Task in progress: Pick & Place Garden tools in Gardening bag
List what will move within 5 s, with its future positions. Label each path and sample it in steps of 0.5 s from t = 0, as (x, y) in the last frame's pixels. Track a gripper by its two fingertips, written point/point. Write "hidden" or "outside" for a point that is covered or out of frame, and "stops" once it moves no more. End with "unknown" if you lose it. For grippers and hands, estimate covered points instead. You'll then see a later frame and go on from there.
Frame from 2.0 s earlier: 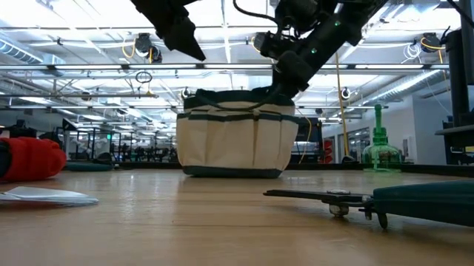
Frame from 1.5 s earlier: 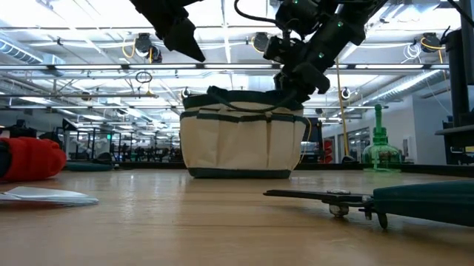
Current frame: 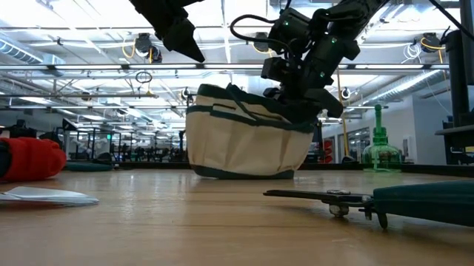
metal trowel with wooden handle: (39, 197) (39, 197) (39, 197) (39, 197) (39, 197) (39, 197) (39, 197) (39, 197) (39, 197) (35, 191) (71, 145)
robot's left gripper: (202, 57)/(203, 60) (197, 62)/(199, 65) (198, 72)/(198, 72) (183, 75)/(183, 71) (161, 57)/(160, 48) (79, 68)/(72, 53) (5, 70)/outside (3, 108)/outside outside outside (92, 144)/(85, 143)
robot's right gripper: (281, 140)/(275, 137) (279, 122)/(272, 119) (279, 112)/(272, 110) (280, 83)/(273, 82) (280, 75)/(273, 75) (280, 74)/(272, 73) (291, 81)/(284, 83) (299, 64)/(293, 70) (303, 47)/(296, 54) stops

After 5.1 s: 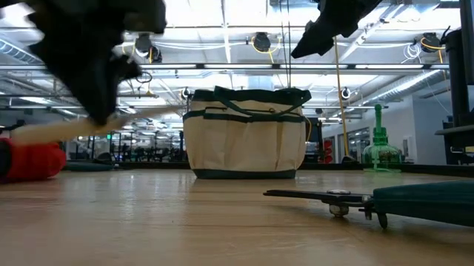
beige and green canvas gardening bag: (247, 134) (247, 134) (247, 134) (247, 134) (247, 134) (247, 134) (247, 134) (230, 133) stops
metal trowel with wooden handle: (93, 126) (178, 47) (219, 44) (225, 60) (231, 76) (236, 92) (240, 100) hidden hidden hidden hidden
robot's left gripper: (115, 123)/(110, 121) (181, 50)/(179, 48) (223, 43)/(223, 42) (230, 48)/(231, 47) (245, 74)/(245, 74) (238, 90)/(239, 90) (236, 102)/(236, 102) (222, 125)/(222, 126) (219, 131)/(218, 132) (219, 131)/(218, 132) (225, 124)/(223, 126)
robot's right gripper: (302, 46)/(297, 55) (310, 65)/(305, 73) (307, 62)/(303, 71) (307, 62)/(302, 70) (307, 62)/(302, 70) (307, 62)/(302, 70) (307, 62)/(302, 70) (307, 62)/(302, 70) (307, 62)/(302, 70) (306, 60)/(301, 69) (293, 46)/(289, 56)

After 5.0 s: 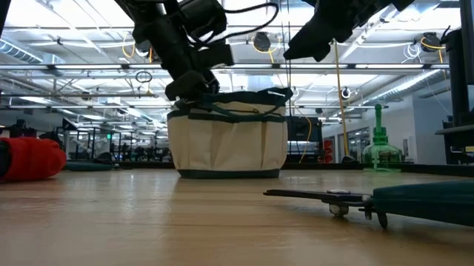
robot's left gripper: (225, 124)/(223, 126) (224, 83)/(223, 83) (223, 78)/(222, 77) stops
robot's right gripper: (293, 46)/(289, 56) (298, 50)/(293, 59) (323, 61)/(319, 74) (408, 68)/(394, 84) outside outside outside outside outside outside outside

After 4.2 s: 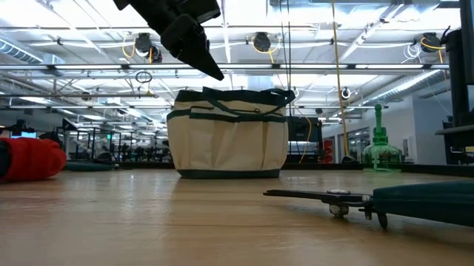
hand rake with wooden handle: hidden hidden hidden hidden (427, 136) (341, 126) (284, 84) (266, 58) (252, 62) (244, 69) (243, 73)
robot's left gripper: (223, 78)/(222, 78) (223, 78)/(222, 78) (223, 78)/(222, 78) (223, 78)/(222, 78) (223, 78)/(222, 78) (223, 78)/(222, 78) (227, 73)/(230, 69) (233, 66)/(236, 62) (237, 60)/(241, 55) (237, 64)/(241, 57) (241, 75)/(245, 69)
robot's right gripper: outside outside outside outside (407, 148)/(407, 148) (343, 139)/(343, 139) (298, 109)/(298, 110) (276, 65)/(276, 65) (276, 78)/(276, 78) (268, 77)/(268, 77) (266, 72)/(267, 72)

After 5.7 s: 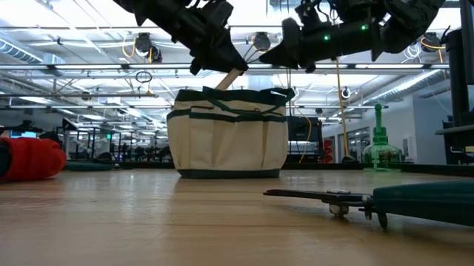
hand rake with wooden handle: (240, 69) (231, 82) (221, 92) hidden hidden hidden hidden hidden hidden hidden hidden
robot's left gripper: (243, 72)/(246, 68) (234, 84)/(236, 82) (221, 97)/(223, 95) (225, 101)/(226, 100) (221, 122)/(223, 122) (219, 145)/(220, 145) (217, 146)/(219, 146) (217, 145)/(219, 145) (219, 114)/(222, 112) (217, 89)/(219, 86) (186, 67)/(189, 62)
robot's right gripper: (264, 58)/(264, 59) (264, 71)/(265, 72) (272, 97)/(275, 98) (272, 95)/(275, 96) stops

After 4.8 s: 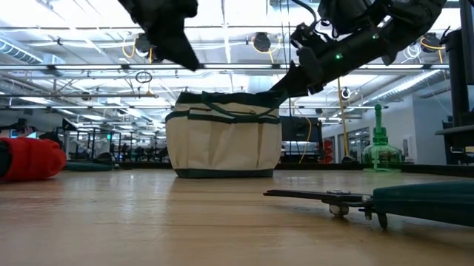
robot's left gripper: (198, 71)/(199, 66) (159, 81)/(162, 79) (131, 92)/(136, 93) (130, 95)/(134, 96) (114, 122)/(119, 124) (96, 144)/(101, 147) (94, 147)/(100, 150) (92, 149)/(98, 151) (90, 159)/(96, 161) (87, 168)/(92, 170) (89, 168)/(94, 170)
robot's right gripper: (271, 94)/(274, 95) (272, 91)/(273, 92) (273, 88)/(273, 89) (274, 83)/(273, 87) (275, 77)/(274, 81) stops

